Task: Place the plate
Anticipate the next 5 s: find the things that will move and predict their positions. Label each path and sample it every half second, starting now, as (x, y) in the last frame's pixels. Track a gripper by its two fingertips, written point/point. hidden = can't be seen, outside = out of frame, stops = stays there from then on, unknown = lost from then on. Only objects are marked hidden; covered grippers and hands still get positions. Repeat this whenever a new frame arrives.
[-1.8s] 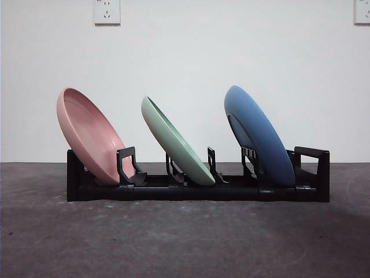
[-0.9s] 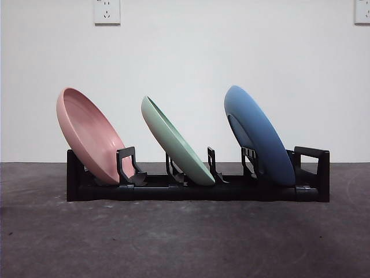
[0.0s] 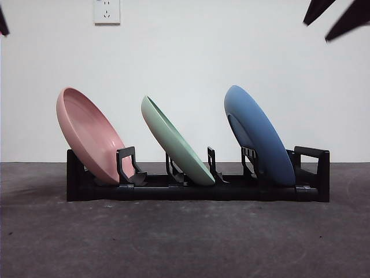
blue plate: (260, 136) (260, 136) (260, 136) (258, 132) (254, 71) (264, 46) (282, 62) (283, 149) (231, 210) (187, 216) (177, 225)
left gripper: (0, 46)/(7, 35) (0, 47)/(10, 35) (0, 47)/(12, 36) (0, 47)/(12, 36) (0, 47)/(12, 36) (0, 47)/(12, 36) (0, 47)/(13, 35) stops
right gripper: (305, 24)/(327, 41) (259, 52)/(281, 66) (229, 78)/(247, 87) (227, 90)/(236, 89) (223, 31)/(230, 30) outside outside (256, 129)/(266, 124) (194, 221)/(203, 214) (156, 232)/(167, 224) (108, 161)/(137, 145)

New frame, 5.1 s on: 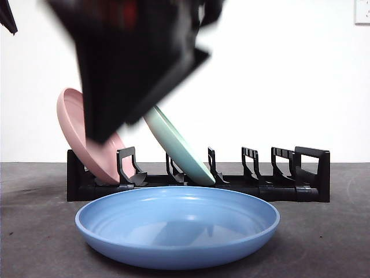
pink plate: (95, 137) (95, 137) (95, 137) (95, 137) (88, 131) (83, 87) (44, 54) (24, 72) (48, 112) (86, 143) (126, 182)
left gripper: (0, 47)/(15, 34) (0, 49)/(37, 37) (50, 70)/(85, 69) (58, 102)/(90, 103) (61, 96)/(68, 97) (53, 61)/(59, 63) outside outside outside (0, 138)/(8, 138) (36, 170)/(48, 167)
right gripper: (97, 142)/(131, 125) (237, 8)/(262, 11) (295, 1)/(319, 16) (302, 5)/(327, 19) (303, 6)/(328, 20) (306, 9)/(332, 23) (311, 13)/(337, 27) (313, 14)/(338, 28) (313, 15)/(337, 27) stops

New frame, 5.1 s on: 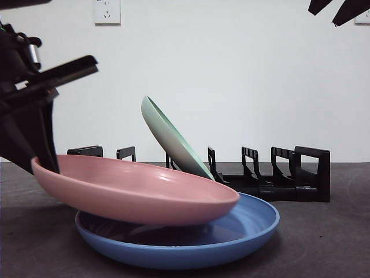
pink plate: (135, 190) (166, 209) (174, 213) (168, 214) stops
green plate: (176, 142) (176, 142) (176, 142) (176, 142) (176, 142) (176, 142) (176, 142) (176, 140) (169, 87) (191, 30) (253, 40)
left gripper: (45, 178)/(58, 175) (72, 201)/(86, 201) (53, 221)/(90, 208) (22, 114)/(57, 99) (0, 20)/(21, 8) outside outside outside outside outside outside
right gripper: (312, 14)/(335, 26) (312, 15)/(335, 26) (314, 16)/(338, 27) (302, 26)/(326, 39) (242, 45)/(267, 61) (143, 54)/(166, 73) (132, 98)/(156, 109) (139, 105)/(147, 104) (134, 63)/(141, 62) outside outside

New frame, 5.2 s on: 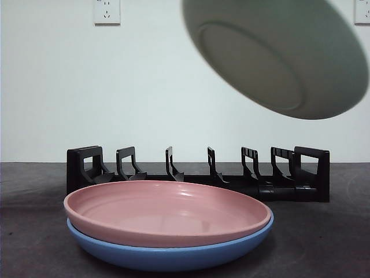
green plate: (275, 43) (198, 132) (163, 203) (168, 208) stops
left gripper: outside outside outside outside outside (0, 41)/(13, 32) (0, 34)/(3, 32) outside outside outside outside
right gripper: outside (153, 123)/(163, 116) (116, 221)/(129, 210) (87, 191)/(128, 167) (144, 39)/(182, 48) (273, 18)/(291, 24) (305, 27)/(309, 29) (301, 20)/(304, 23) (301, 19)/(304, 22) (300, 19)/(303, 21) outside

